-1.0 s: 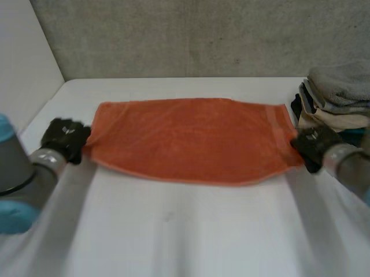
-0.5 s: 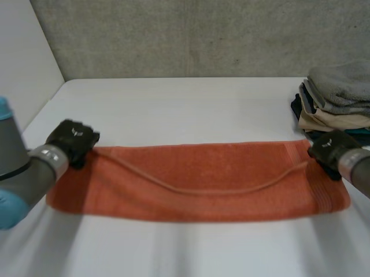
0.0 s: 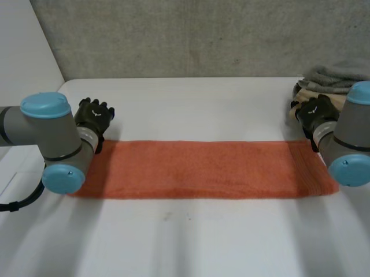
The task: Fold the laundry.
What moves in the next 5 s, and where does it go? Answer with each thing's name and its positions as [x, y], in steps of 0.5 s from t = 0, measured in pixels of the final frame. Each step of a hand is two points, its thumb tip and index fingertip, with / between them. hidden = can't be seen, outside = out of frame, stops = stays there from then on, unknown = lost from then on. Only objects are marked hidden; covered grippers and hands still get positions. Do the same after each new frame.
orange towel: [202, 170] [202, 170] [229, 174] [227, 169] [196, 162] [186, 170] [176, 178] [178, 185] [188, 191] [195, 196] [195, 197]
left robot hand: [98, 151]/[112, 113] [100, 173]/[117, 127] [101, 173]/[117, 125] [98, 170]/[112, 120] [97, 168]/[110, 117] [111, 173]/[126, 122] [125, 178]/[141, 127] [126, 176]/[143, 124] [120, 170]/[135, 116] [119, 160]/[132, 103] [159, 200]/[170, 147]
right robot hand: [315, 149]/[293, 105] [320, 193]/[299, 147] outside outside [175, 170]/[164, 156] [206, 185]/[194, 164] [237, 199]/[224, 171] [228, 210]/[213, 181] [193, 218]/[174, 192] [192, 208]/[160, 159] [219, 204]/[197, 153]

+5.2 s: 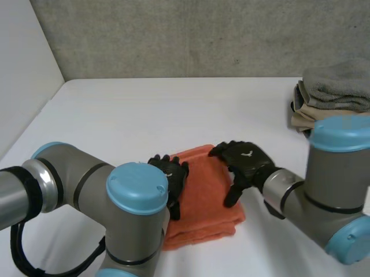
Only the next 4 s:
orange towel: [195, 197] [192, 200] [192, 200] [190, 194] [187, 181] [208, 149] [272, 91] [343, 51] [345, 79]
left robot hand: [175, 218]/[186, 166] [167, 202]/[182, 146] [178, 174]/[209, 111] [191, 185]/[233, 118] [190, 184]/[232, 117] [180, 171]/[222, 106] [169, 155]/[209, 91] stops
right robot hand: [228, 204]/[211, 154] [220, 217]/[198, 168] [218, 226]/[192, 175] [204, 230]/[182, 188] [198, 208]/[181, 180] [219, 164]/[203, 141] [285, 89]/[274, 67] [366, 59]/[355, 32] [369, 98]/[354, 69]

